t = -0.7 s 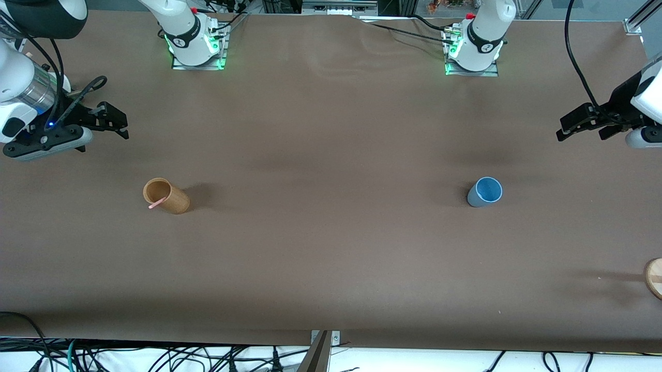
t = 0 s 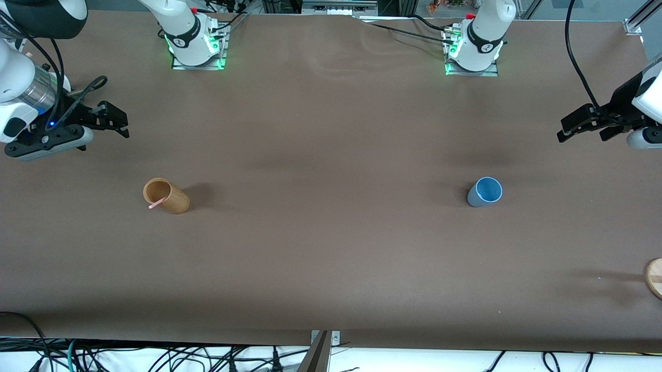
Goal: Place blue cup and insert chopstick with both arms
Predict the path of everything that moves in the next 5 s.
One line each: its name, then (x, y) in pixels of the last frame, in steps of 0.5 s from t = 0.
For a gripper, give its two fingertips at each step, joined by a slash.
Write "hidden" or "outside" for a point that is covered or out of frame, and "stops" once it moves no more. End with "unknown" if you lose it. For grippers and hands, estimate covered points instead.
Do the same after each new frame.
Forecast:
blue cup: (484, 192) (484, 192) (484, 192) (484, 192) (484, 192) (484, 192) (484, 192) (485, 192) (460, 192) hidden hidden
robot's left gripper: (560, 138)/(600, 137) (560, 140)/(599, 138) (520, 158)/(557, 158) (483, 190)/(516, 189) (464, 193)/(494, 192) (458, 185)/(486, 184) (458, 186)/(482, 185) (473, 189)/(476, 189) (471, 193)/(473, 193) (395, 184)/(397, 184) (346, 184)/(348, 183)
robot's right gripper: (86, 147)/(125, 135) (86, 147)/(125, 135) (86, 146)/(125, 135) (86, 146)/(125, 135) (86, 146)/(125, 134) (89, 147)/(127, 135) (116, 184)/(150, 174) (136, 211)/(166, 200) (152, 207)/(173, 200) (155, 207)/(169, 202) (160, 205)/(163, 204)

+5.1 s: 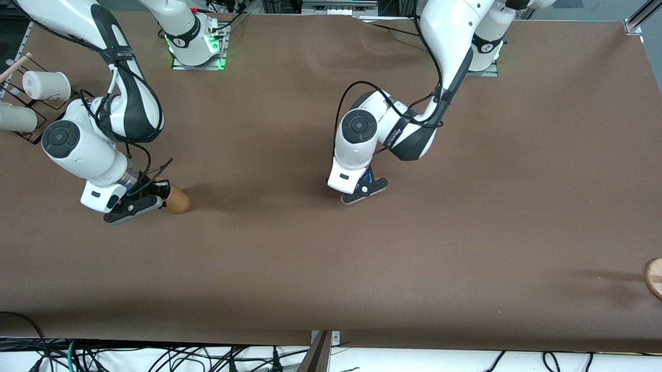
pink chopstick: hidden (156, 201) (163, 187) (190, 173) (267, 170) (324, 176) (348, 181) (354, 188) (355, 195) stops
robot's left gripper: (345, 185)/(347, 184) (347, 190)/(350, 189) (337, 195)/(358, 185) (383, 189)/(416, 180) (521, 185)/(562, 184) (597, 174)/(637, 167) (571, 138)/(614, 135) (557, 127)/(600, 127) (560, 129)/(602, 130) (555, 133)/(597, 135) (557, 134)/(600, 135)
robot's right gripper: (160, 205)/(163, 204) (146, 209)/(149, 208) (133, 190)/(137, 188) (187, 180)/(191, 178) (270, 175)/(274, 174) (330, 179)/(333, 179) (348, 183)/(351, 183) (349, 189)/(354, 188) (320, 195)/(345, 195) (215, 197)/(254, 192) (128, 159)/(167, 150)

